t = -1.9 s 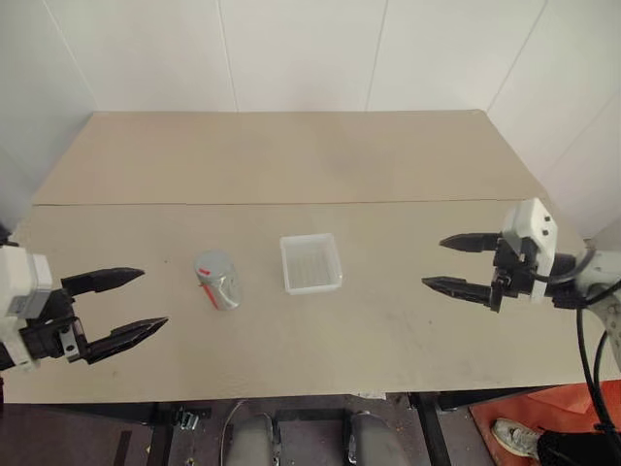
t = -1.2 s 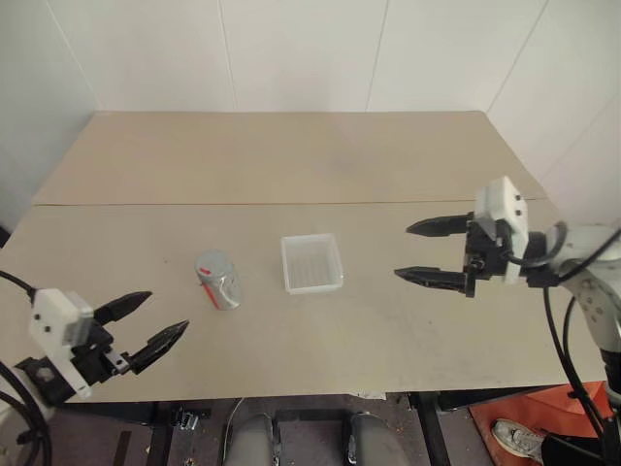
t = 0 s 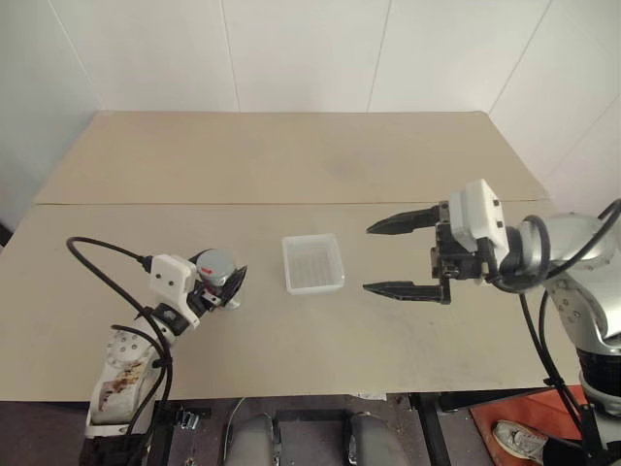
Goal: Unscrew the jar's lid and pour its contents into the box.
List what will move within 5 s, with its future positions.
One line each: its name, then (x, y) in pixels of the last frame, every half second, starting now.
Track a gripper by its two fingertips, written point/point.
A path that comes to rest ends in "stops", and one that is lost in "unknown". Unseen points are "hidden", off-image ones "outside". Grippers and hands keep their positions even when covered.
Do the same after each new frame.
silver jar with red stripe: (220, 285) (222, 256) (253, 229) (257, 232) (262, 245) (241, 242) (242, 239) (250, 236) (247, 235) (234, 236) (224, 238)
gray lid with red arrow: (215, 265) (215, 236) (245, 197) (251, 200) (257, 212) (233, 209) (234, 208) (242, 205) (239, 204) (224, 203) (213, 204)
left gripper: (213, 249)/(247, 266) (231, 233)/(255, 245) (282, 203)/(282, 231) (286, 207)/(290, 233) (293, 221)/(294, 258) (276, 222)/(272, 252) (276, 217)/(274, 245) (281, 214)/(282, 240) (280, 214)/(279, 240) (268, 214)/(267, 241) (259, 216)/(257, 244)
right gripper: (366, 230)/(362, 285) (335, 190)/(323, 249) (244, 165)/(225, 214) (241, 177)/(228, 213) (233, 194)/(246, 231) (278, 178)/(286, 223) (266, 166)/(248, 209) (243, 170)/(216, 214) (251, 171)/(226, 217) (284, 163)/(262, 203) (310, 158)/(291, 194)

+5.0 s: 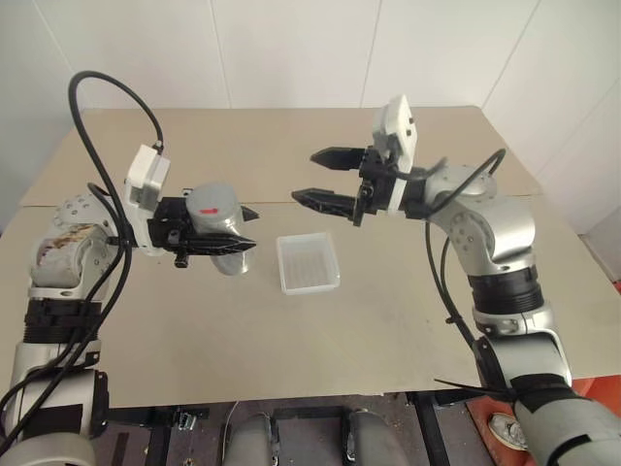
silver jar with red stripe: (224, 238) (244, 232) (244, 231) (238, 238) (245, 238) stops
gray lid with red arrow: (213, 204) (236, 199) (236, 200) (228, 207) (237, 207) (240, 205) stops
left gripper: (259, 216)/(257, 244) (278, 212)/(278, 239) (277, 211)/(276, 239) (271, 217)/(269, 246) (277, 217)/(277, 245) (279, 216)/(279, 243) (277, 215)/(276, 242) (276, 215)/(275, 242) (277, 215)/(275, 242) stops
right gripper: (310, 158)/(291, 194) (229, 160)/(208, 211) (223, 172)/(199, 217) (305, 149)/(283, 184) (262, 160)/(243, 207) (225, 166)/(200, 213) (229, 166)/(205, 211) (244, 167)/(222, 211) (276, 161)/(253, 202) (258, 147)/(237, 192) (228, 171)/(203, 220)

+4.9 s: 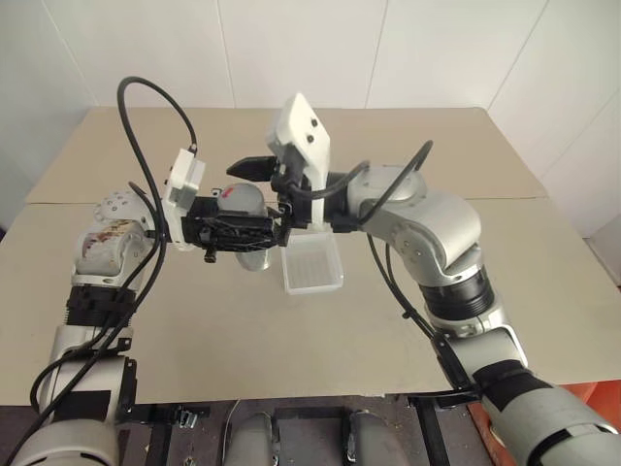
silver jar with red stripe: (248, 235) (247, 235) (247, 235) (247, 235) (244, 235) (248, 224) (276, 195) (306, 189) (287, 172) (252, 198) (241, 233)
gray lid with red arrow: (241, 203) (240, 203) (239, 204) (239, 203) (295, 178) (371, 224) (398, 267) stops
left gripper: (281, 215)/(280, 242) (280, 215)/(279, 242) (280, 215)/(279, 243) (279, 215)/(279, 243) (277, 218)/(276, 245) (276, 208)/(281, 233) (291, 186)/(308, 188) (320, 191)/(337, 188) (298, 175)/(312, 160) (248, 189)/(274, 184) (225, 223)/(264, 233)
right gripper: (226, 172)/(201, 220) (234, 170)/(211, 217) (231, 176)/(208, 224) (229, 180)/(212, 219) (285, 162)/(269, 182) (365, 211)/(348, 224) (391, 238)/(375, 261) (373, 241)/(363, 273) (366, 242)/(356, 277) (364, 233)/(349, 270) (363, 228)/(346, 267)

